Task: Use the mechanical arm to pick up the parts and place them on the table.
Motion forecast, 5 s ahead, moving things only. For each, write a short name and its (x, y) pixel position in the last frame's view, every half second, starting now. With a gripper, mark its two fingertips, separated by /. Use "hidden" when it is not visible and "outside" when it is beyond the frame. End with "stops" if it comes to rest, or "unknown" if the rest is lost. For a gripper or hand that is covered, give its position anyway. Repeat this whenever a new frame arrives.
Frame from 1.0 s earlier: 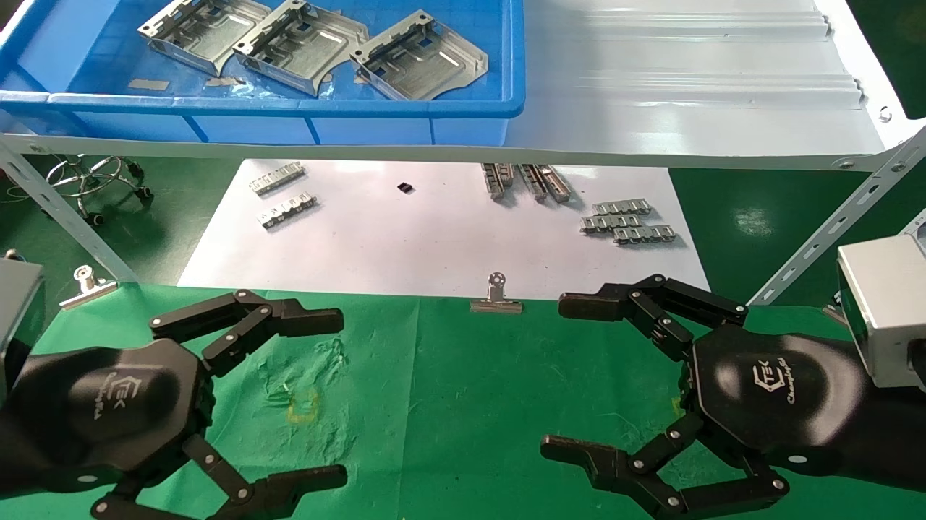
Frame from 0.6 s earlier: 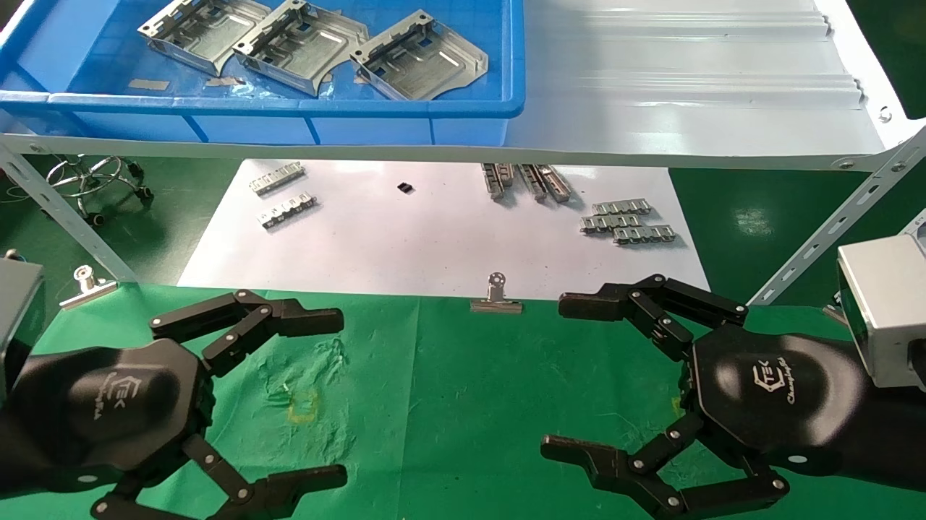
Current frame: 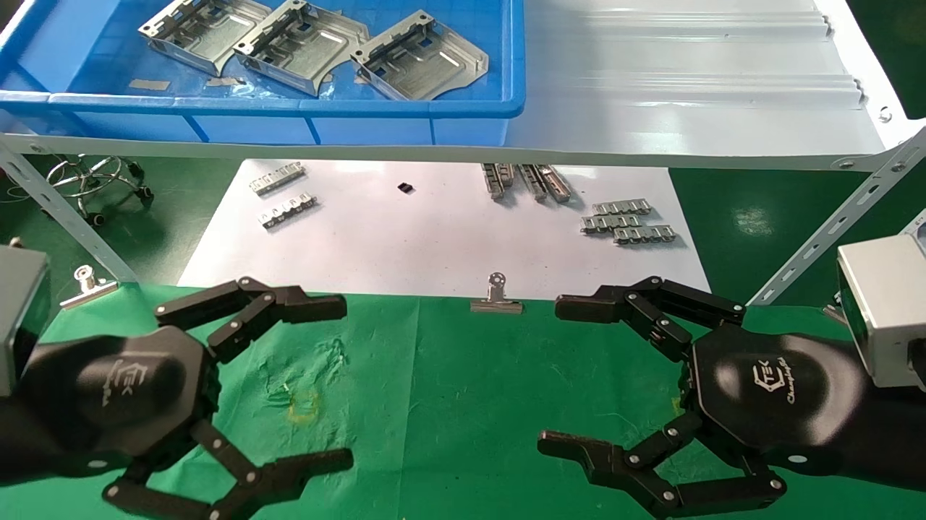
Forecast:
silver metal bracket: (421, 56) (421, 56) (421, 56) (421, 56) (421, 56) (422, 53) (421, 48) (417, 34) (390, 42) (343, 77) (274, 266)
robot's left gripper: (327, 435)/(325, 317) (384, 213)/(355, 138) (394, 64)/(351, 16) (402, 38)/outside (407, 64)/(363, 21) (407, 58)/(366, 20) (400, 43)/(374, 19) (389, 21)/(380, 12) outside (318, 39)/(314, 26) (268, 226)/(268, 213)
robot's right gripper: (503, 449)/(516, 317) (493, 429)/(504, 329) (485, 396)/(491, 353) (485, 379)/(486, 369) stops

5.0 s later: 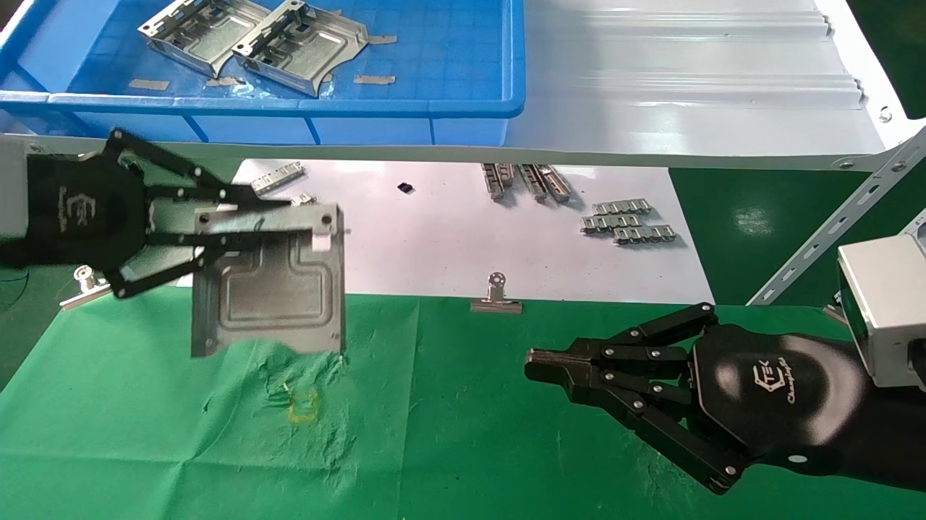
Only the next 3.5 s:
silver metal bracket: (269, 279) (262, 452) (287, 432) (296, 415) stops
robot's left gripper: (267, 242)/(267, 229) (274, 400)/(277, 389) (293, 404)/(295, 394) (299, 390)/(301, 381) (300, 385)/(303, 368) (316, 379)/(316, 337) (336, 392)/(332, 324) (339, 401)/(334, 318)
robot's right gripper: (485, 377)/(486, 370) (485, 377)/(486, 370) (485, 377)/(486, 370) (485, 377)/(486, 370) (485, 377)/(486, 370) (485, 377)/(486, 370) (485, 389)/(489, 359) (490, 421)/(500, 334)

